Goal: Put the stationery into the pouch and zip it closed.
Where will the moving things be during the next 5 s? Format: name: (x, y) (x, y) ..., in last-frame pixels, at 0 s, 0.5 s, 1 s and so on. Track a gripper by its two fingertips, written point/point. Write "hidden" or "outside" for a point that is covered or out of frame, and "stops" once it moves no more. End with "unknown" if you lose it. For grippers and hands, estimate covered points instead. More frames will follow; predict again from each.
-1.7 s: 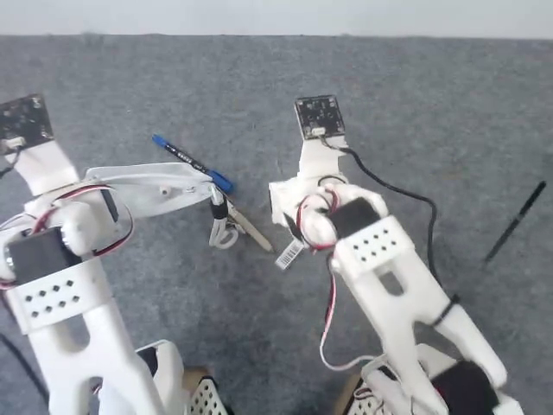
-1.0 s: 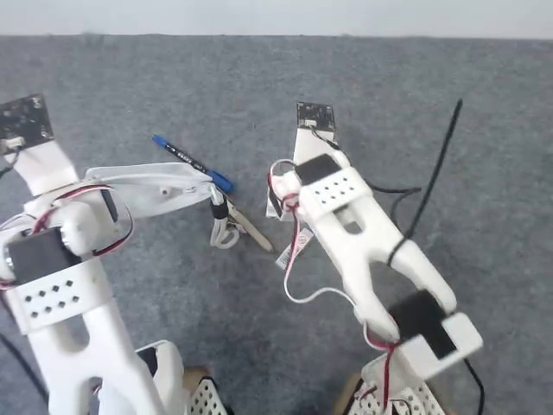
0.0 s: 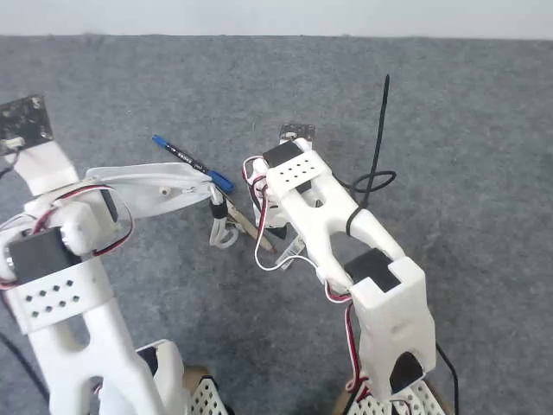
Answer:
lilac eraser with barcode sleeve: (298, 244) (296, 241) (294, 237) (287, 230) (279, 223) (274, 222) (275, 219) (275, 215) (271, 211) (261, 218) (234, 205)
right gripper: (283, 238)/(314, 244) (284, 237)/(309, 242) (284, 237)/(304, 239) (279, 232)/(296, 233) (270, 224)/(288, 224) (264, 222)/(284, 221) (264, 215)/(285, 214) (263, 207)/(285, 205) (258, 202)/(280, 199) (247, 212)/(270, 206) (216, 199)/(240, 187)

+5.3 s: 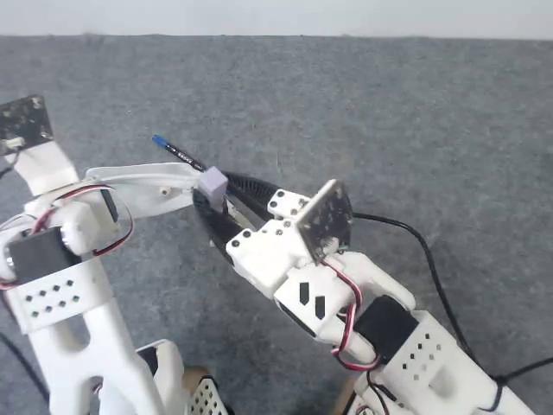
translucent white zipper pouch: (147, 190) (147, 190) (147, 190) (146, 190) (143, 189) (144, 190) (147, 192) (138, 192) (104, 193) (64, 202) (59, 205)
lilac eraser with barcode sleeve: (218, 198) (198, 173) (166, 181) (164, 188) (166, 193) (171, 199) (173, 201) hidden hidden hidden hidden
left gripper: (100, 199)/(105, 197) (100, 199)/(105, 197) (100, 199)/(105, 197) (100, 199)/(105, 197) (100, 199)/(105, 197) (100, 199)/(105, 197) (100, 199)/(105, 197) (93, 201)/(98, 199) (59, 209)/(64, 207) (22, 225)/(27, 221) (17, 227)/(22, 224)
right gripper: (198, 192)/(223, 176) (174, 165)/(202, 146) (142, 176)/(166, 153) (141, 185)/(164, 169) (140, 190)/(160, 170) (147, 194)/(169, 166) (159, 206)/(181, 177) (170, 212)/(191, 185) (188, 202)/(210, 178) (195, 203)/(218, 181) (201, 211)/(224, 190)

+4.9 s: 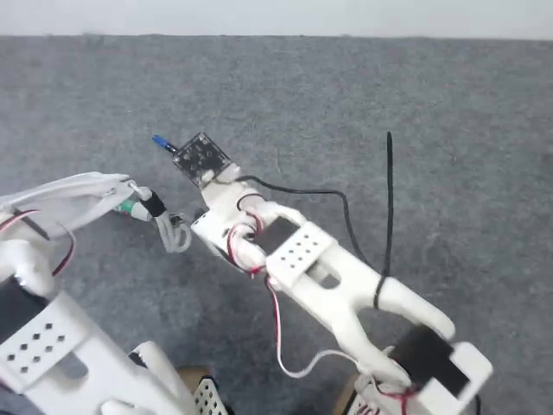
translucent white zipper pouch: (59, 205) (59, 205) (59, 205) (59, 205) (59, 205) (59, 205) (64, 203) (89, 195) (110, 192) (116, 191) (119, 189)
beige pen: hidden hidden hidden hidden (236, 217) (234, 220) (235, 224) (236, 229) (241, 232) (245, 239) (241, 229)
left gripper: (17, 227)/(22, 224) (17, 227)/(22, 224) (17, 227)/(22, 224) (17, 227)/(22, 224) (17, 227)/(22, 224) (17, 227)/(22, 224) (22, 225)/(27, 221) (44, 212)/(49, 209) (64, 204)/(69, 202) (70, 202)/(75, 200) (74, 201)/(79, 199)
right gripper: (199, 210)/(222, 188) (210, 214)/(232, 195) (214, 215)/(235, 197) (219, 216)/(238, 199) (224, 216)/(239, 204) (228, 219)/(236, 213) (228, 222)/(236, 216) (228, 227)/(236, 220) (231, 228)/(239, 222) (232, 232)/(241, 225) (224, 222)/(234, 214)

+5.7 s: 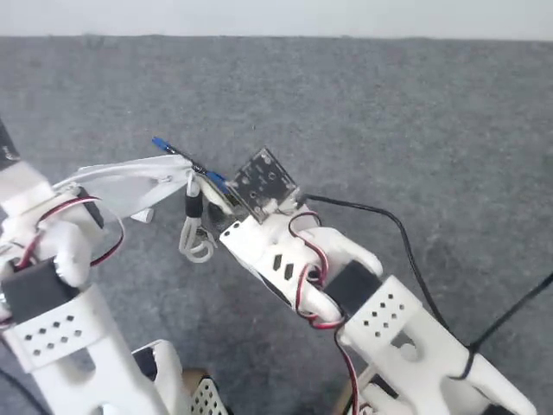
translucent white zipper pouch: (124, 188) (114, 188) (115, 195) stops
beige pen: (236, 216) (231, 193) (254, 176) hidden (261, 190) (262, 195) (260, 195) (260, 194) (261, 187) (265, 180) (270, 175)
left gripper: (79, 200)/(85, 197) (69, 204)/(75, 201) stops
right gripper: (213, 207)/(225, 198) (213, 187)/(228, 175) (234, 167)/(248, 158) (250, 169)/(259, 164) (250, 180)/(259, 175) (248, 185)/(265, 175) (249, 189)/(265, 180) (252, 190)/(262, 183) (254, 184)/(263, 178) (257, 176)/(267, 171) (261, 170)/(271, 165)

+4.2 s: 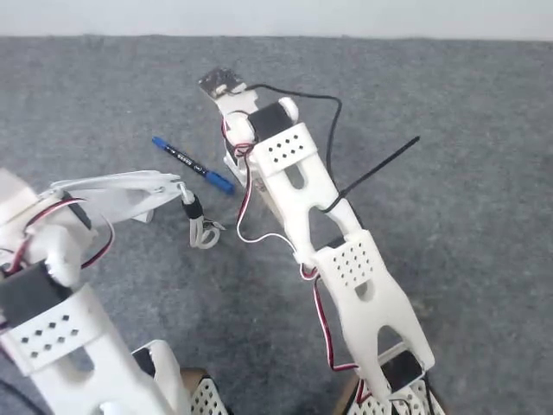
translucent white zipper pouch: (115, 196) (115, 196) (115, 196) (115, 196) (115, 196) (115, 196) (135, 184) (164, 175) (194, 169) stops
beige pen: (261, 183) (268, 177) (268, 176) (261, 185) (264, 211) (253, 203) (240, 179) (250, 179) (264, 184) (224, 172) (206, 173)
left gripper: (67, 207)/(73, 204) (67, 207)/(73, 204) (67, 207)/(73, 204) (67, 207)/(73, 204) (67, 207)/(73, 204) (67, 207)/(73, 204) (85, 189)/(90, 187) (109, 176)/(115, 174) (135, 164)/(140, 163) stops
right gripper: (254, 180)/(264, 175) (260, 173)/(270, 168) (258, 170)/(270, 164) (249, 173)/(263, 164) (252, 198)/(268, 187) (243, 194)/(260, 184) (234, 174)/(252, 165) (245, 180)/(268, 171) (259, 192)/(289, 183) (218, 176)/(239, 168) (197, 180)/(217, 164)

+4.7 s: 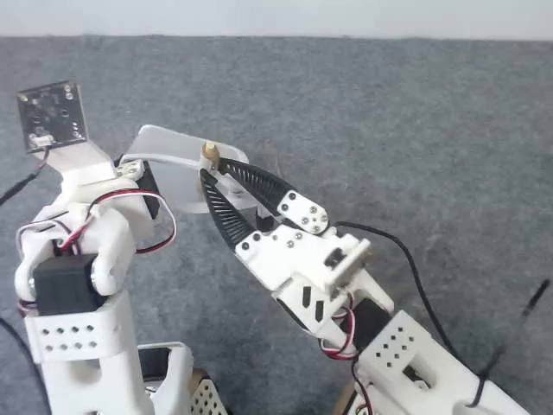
translucent white zipper pouch: (190, 170) (192, 172) (194, 174) (136, 178) (83, 190) (73, 196) (72, 201) stops
beige pen: (208, 168) (205, 176) (201, 185) (151, 181) (99, 186) (88, 191) (86, 195) stops
blue and black marker: hidden hidden hidden (193, 165) (193, 165) (193, 165) (193, 165) (192, 165) (221, 169) (252, 184) (274, 207)
left gripper: (135, 164)/(140, 163) (136, 166)/(141, 165) (137, 167)/(142, 167) (83, 182)/(89, 179) (37, 207)/(42, 204) (29, 215)/(34, 211) stops
right gripper: (202, 170)/(219, 163) (194, 186)/(216, 166) (185, 203)/(212, 169) (205, 187)/(236, 158) (200, 184)/(234, 160) (203, 188)/(234, 167) (210, 192)/(237, 174) (218, 191)/(227, 182) (246, 195)/(254, 187) (277, 206)/(285, 198) (298, 228)/(308, 220)

